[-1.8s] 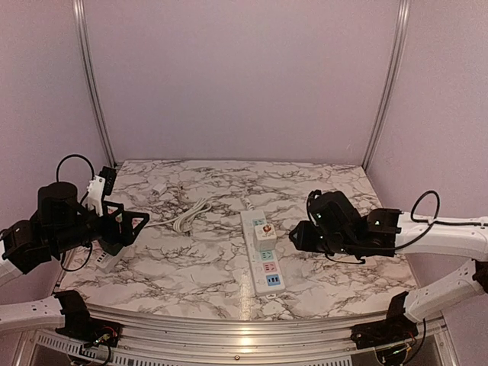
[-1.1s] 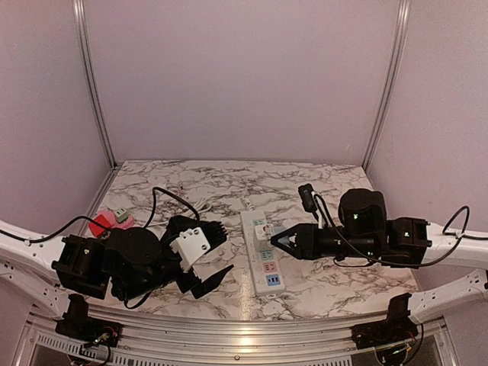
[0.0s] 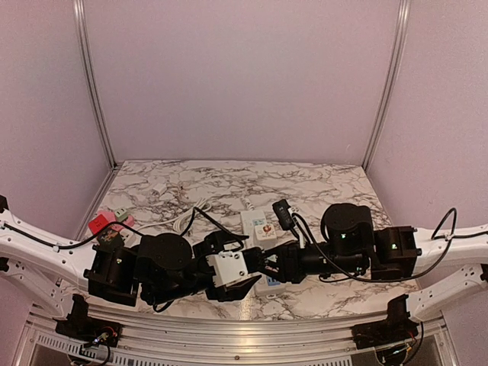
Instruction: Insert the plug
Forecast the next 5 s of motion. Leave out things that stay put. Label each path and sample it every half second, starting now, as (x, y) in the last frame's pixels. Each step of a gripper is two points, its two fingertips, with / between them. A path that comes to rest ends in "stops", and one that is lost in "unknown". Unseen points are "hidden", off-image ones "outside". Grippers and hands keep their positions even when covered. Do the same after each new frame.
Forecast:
light blue charger plug: (265, 262) (262, 261) hidden hidden (241, 260) (240, 264) (238, 265) (236, 265) (239, 261) (256, 245) (278, 262)
robot's left gripper: (247, 238)/(259, 275) (246, 241)/(255, 269) (247, 247)/(254, 267) (244, 248)/(250, 269) (239, 245)/(244, 269) (237, 252)/(241, 276) (234, 253)/(237, 278) (235, 254)/(238, 279) (232, 241)/(239, 286) (203, 208)/(225, 259) (184, 210)/(210, 251)
robot's right gripper: (251, 263)/(258, 260) (247, 264)/(254, 261) (245, 263)/(256, 258) (261, 252)/(272, 246) (259, 259)/(258, 258) (241, 269)/(238, 273) (241, 268)/(236, 272) (239, 266)/(234, 270) (237, 266)/(235, 268) (256, 247)/(256, 249) (277, 263)/(282, 264)

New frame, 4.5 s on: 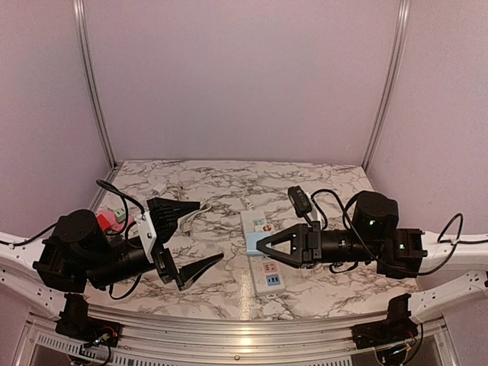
light blue charger plug: (258, 243) (280, 263) (304, 260) (319, 259) hidden hidden hidden hidden (269, 265) stops
robot's left gripper: (200, 206)/(223, 256) (183, 210)/(210, 251) (181, 213)/(208, 253) (181, 215)/(208, 254) (178, 213)/(205, 251) (171, 213)/(198, 249) (165, 215)/(192, 249) (142, 208)/(171, 239) (129, 211)/(158, 238) (128, 214)/(158, 241) (129, 215)/(158, 242)
robot's right gripper: (258, 245)/(259, 247) (278, 265)/(283, 266) (295, 260)/(300, 262) (322, 262)/(328, 265) (301, 261)/(308, 262) (272, 257)/(279, 256) (264, 259)/(270, 258) (264, 260)/(270, 258) (265, 262)/(271, 260) stops

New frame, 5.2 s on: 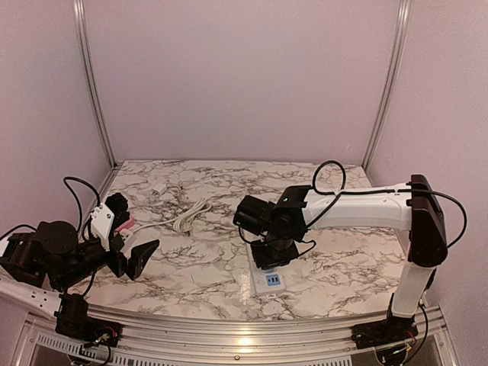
robot's left gripper: (129, 215)/(158, 243) (128, 215)/(157, 243) (128, 215)/(157, 242) (127, 215)/(156, 242) (127, 215)/(156, 242) (127, 215)/(155, 242) (127, 215)/(156, 242) (121, 200)/(153, 216) (136, 179)/(167, 184) (145, 168)/(171, 171) (154, 169)/(178, 171)
robot's right gripper: (266, 265)/(272, 264) (267, 264)/(273, 263) (266, 267)/(272, 266) (266, 269)/(272, 268) (266, 266)/(272, 265) (266, 271)/(280, 268) (261, 267)/(292, 259) (257, 244)/(293, 236) (277, 253)/(310, 249) (280, 252)/(311, 251) (275, 256)/(308, 254)

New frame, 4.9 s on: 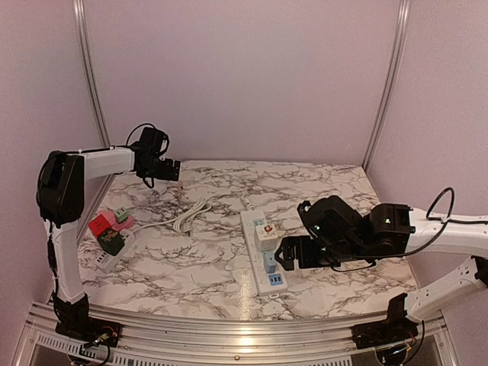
light blue charger plug: (270, 262) (270, 262) hidden hidden (303, 252) stops
long white power strip with colored sockets: (264, 252) (264, 252) (265, 252) (271, 251) (281, 248) (285, 246) stops
white cube adapter: (266, 236) (266, 236) (267, 236) (273, 235) (283, 233) stops
white charger with thin cable: (159, 189) (159, 189) (159, 189) (159, 189) (159, 189) (159, 189) (159, 189) (159, 191) hidden hidden (193, 173)
robot's left gripper: (153, 172)/(177, 174) (148, 175)/(172, 175) (148, 181)/(171, 180) (150, 183)/(172, 181) (151, 182)/(170, 180) (150, 184)/(168, 182) (152, 190)/(167, 189) (154, 191)/(164, 190) (160, 194)/(170, 193) (170, 169)/(182, 168) (186, 175)/(198, 178)
robot's right gripper: (276, 256)/(308, 254) (271, 260)/(304, 258) (254, 277)/(288, 267) (272, 283)/(304, 273) (304, 260)/(339, 255) (313, 248)/(348, 247) (314, 250)/(350, 250) (313, 250)/(349, 251) (307, 249)/(342, 250) (288, 245)/(319, 246) (273, 236)/(303, 233)

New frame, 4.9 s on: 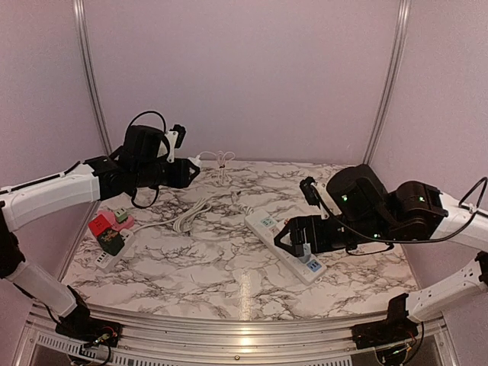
white charger with thin cable: (193, 165) (193, 193) (195, 217) (204, 231) (209, 239) (210, 245) (223, 238) (244, 223) (266, 210) (270, 213) (268, 217)
robot's left gripper: (185, 169)/(197, 171) (185, 198)/(196, 202) (193, 219)/(203, 229) (201, 228)/(211, 242) (203, 237)/(213, 252) (206, 240)/(215, 256) (207, 245)/(216, 261) (187, 230)/(210, 264) (161, 214)/(187, 231) (151, 220)/(177, 229) (155, 233)/(178, 242)
robot's right gripper: (275, 242)/(306, 238) (252, 241)/(277, 236) (208, 233)/(229, 235) (206, 235)/(230, 236) (211, 232)/(230, 233) (208, 244)/(222, 244) (211, 249)/(216, 249) (230, 238)/(236, 238) (261, 209)/(267, 208) (269, 202)/(274, 200) (268, 214)/(272, 211)

